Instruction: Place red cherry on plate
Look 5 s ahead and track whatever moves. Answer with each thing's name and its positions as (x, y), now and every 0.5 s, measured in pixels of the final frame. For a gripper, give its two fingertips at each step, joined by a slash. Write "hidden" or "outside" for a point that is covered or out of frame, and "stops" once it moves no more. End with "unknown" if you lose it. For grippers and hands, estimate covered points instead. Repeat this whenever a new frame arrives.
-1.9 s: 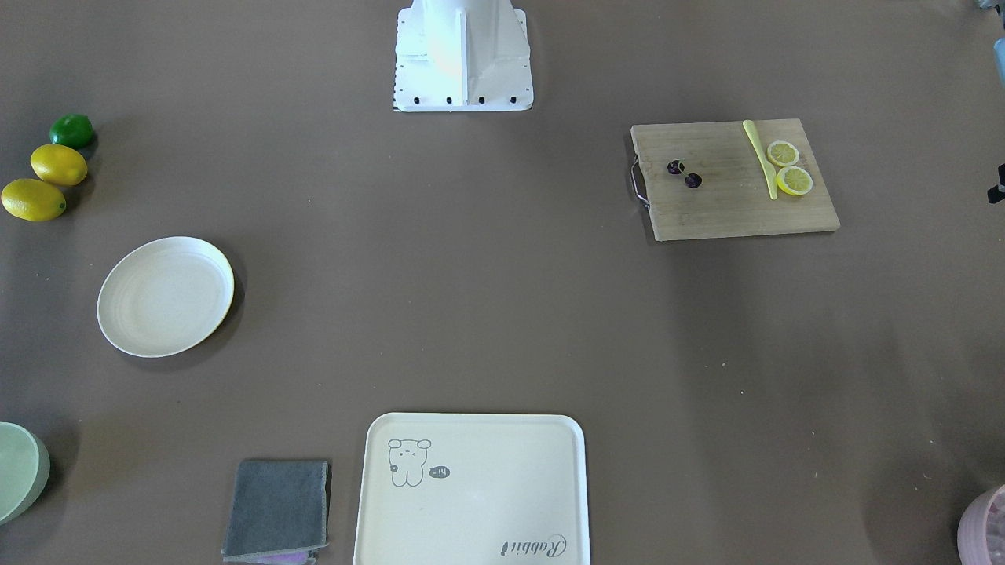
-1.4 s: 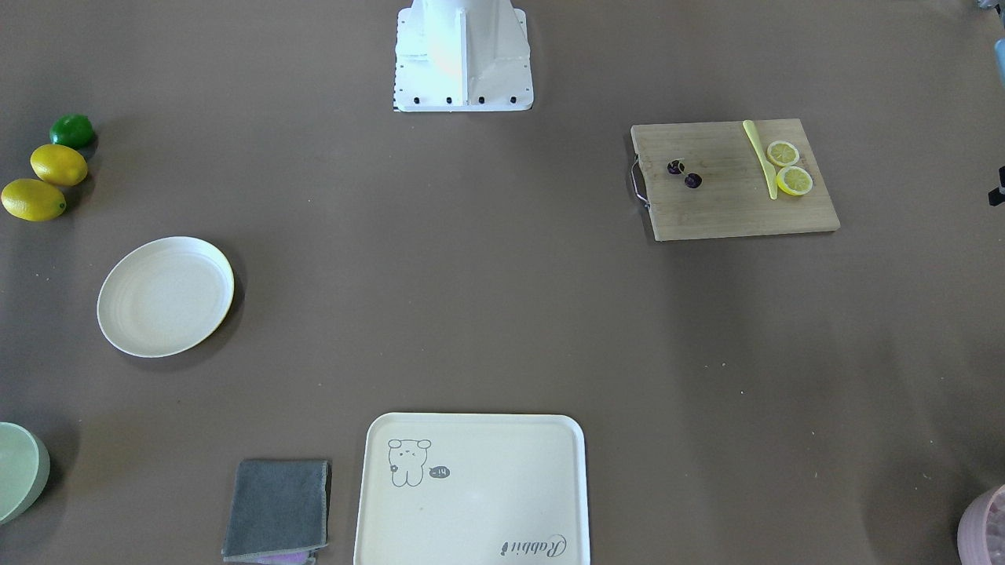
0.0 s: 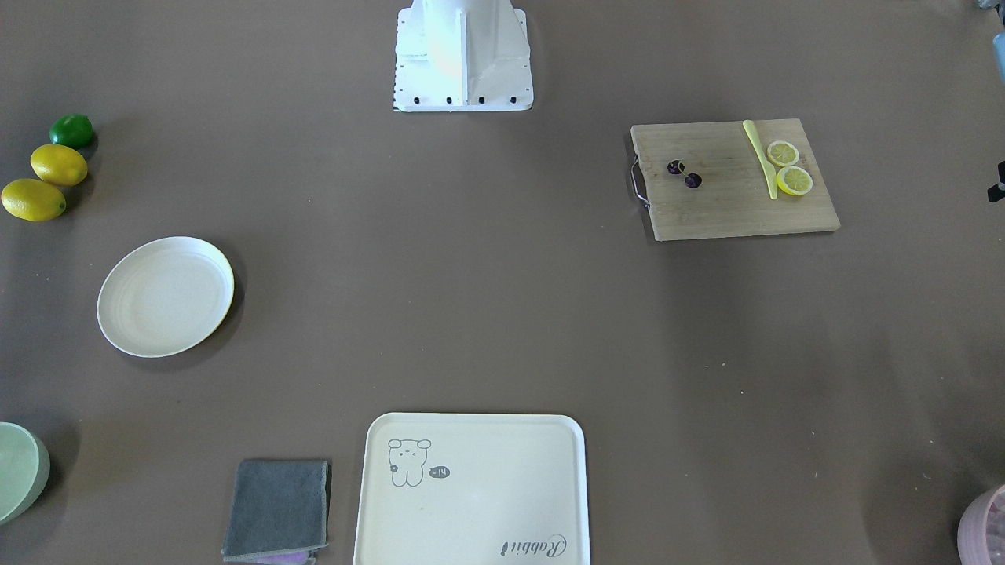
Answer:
robot's right gripper: outside outside outside outside outside (21, 281)/outside (66, 293)/(1, 317) (94, 302)/(34, 325) (102, 314)/(47, 337) (108, 323)/(71, 336) (96, 327)/(84, 331)

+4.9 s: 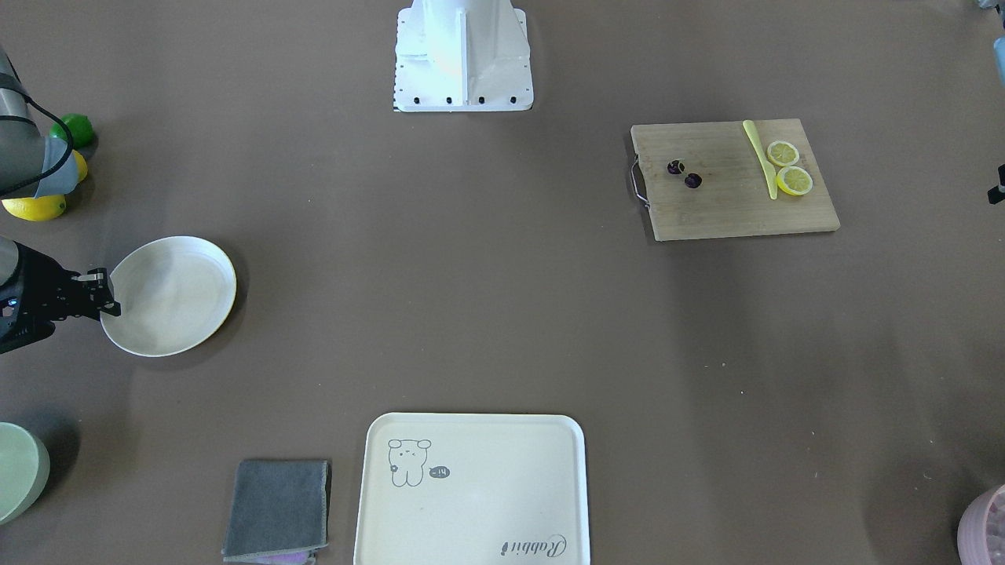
round cream plate: (168, 295) (240, 280) (313, 266) (382, 248) (429, 235) (449, 230) (458, 228) stops
robot's left gripper: outside/(992, 198) outside/(992, 198) outside/(960, 211) (926, 217)/(879, 214) (844, 193)/(807, 202) (776, 182)/(739, 195) (733, 175)/(696, 189) (715, 169)/(680, 184) (708, 173)/(679, 185) (701, 178)/(680, 186) (693, 182)/(686, 185)
robot's right gripper: (102, 325)/(77, 334) (108, 329)/(106, 329) (212, 294)/(210, 294) (325, 258)/(322, 259) (378, 238)/(376, 238) (393, 232)/(390, 233) (405, 237)/(363, 243) (374, 254)/(321, 259) (317, 256)/(262, 261) (288, 250)/(234, 255) (282, 245)/(228, 251)

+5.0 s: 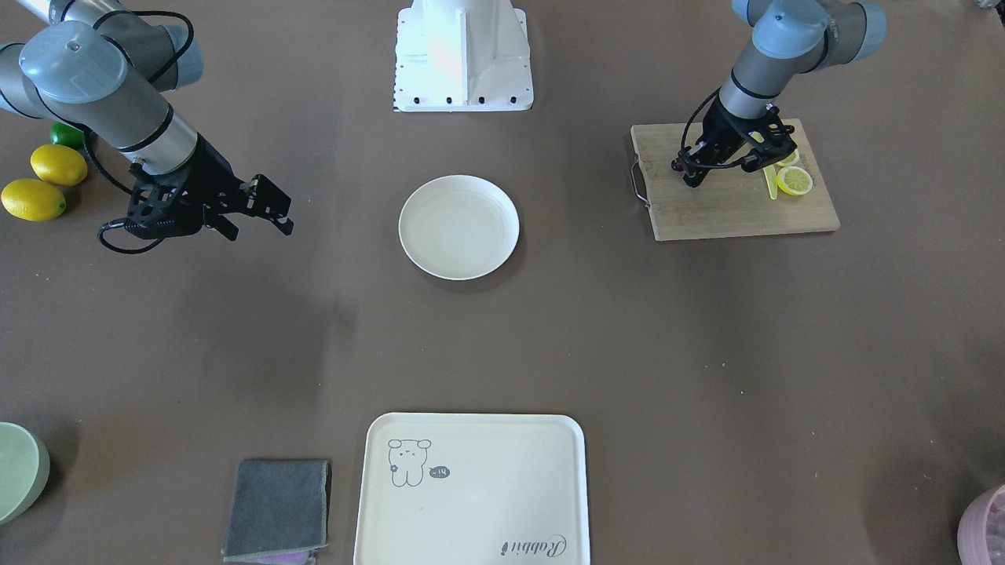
pair of dark red cherries: (685, 173) (669, 167) (615, 174) (539, 189) (475, 202) (465, 208) (454, 215) stops
robot's left gripper: (693, 182)/(686, 185) (679, 176)/(672, 178) (613, 182)/(605, 184) (532, 208)/(524, 210) (481, 213)/(473, 215) (458, 222)/(449, 224) (464, 222)/(439, 227) (519, 218)/(467, 218) (669, 249)/(611, 239) (884, 249)/(822, 230) (983, 222)/(920, 205)
robot's right gripper: (281, 245)/(227, 250) (266, 243)/(211, 249) (181, 238)/(123, 246) (57, 223)/outside (9, 208)/outside outside outside outside outside outside outside

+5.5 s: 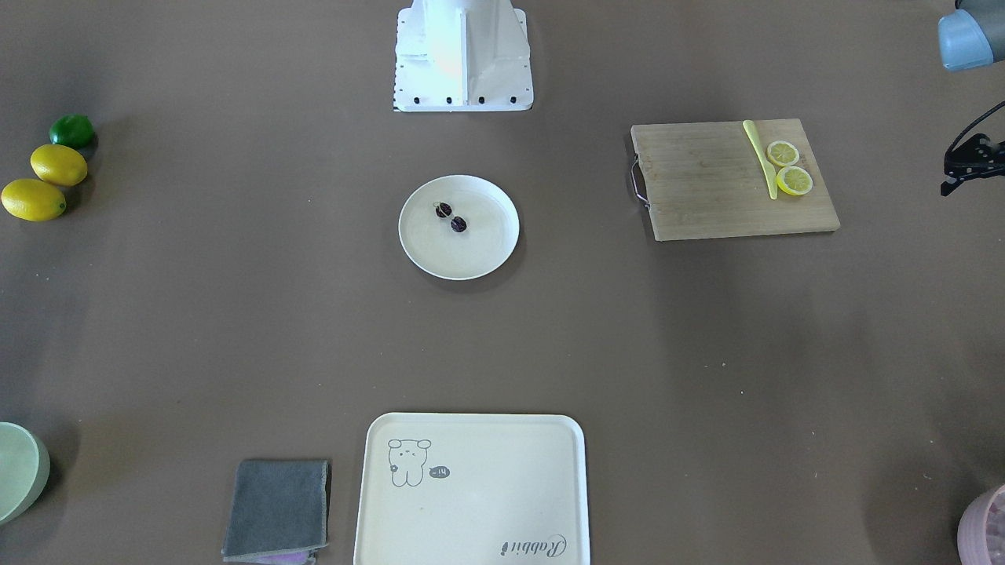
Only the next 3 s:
robot's left gripper: (1003, 208)/(943, 193) outside/(964, 187) outside/(964, 187) outside/(966, 189) outside/(966, 187) stops

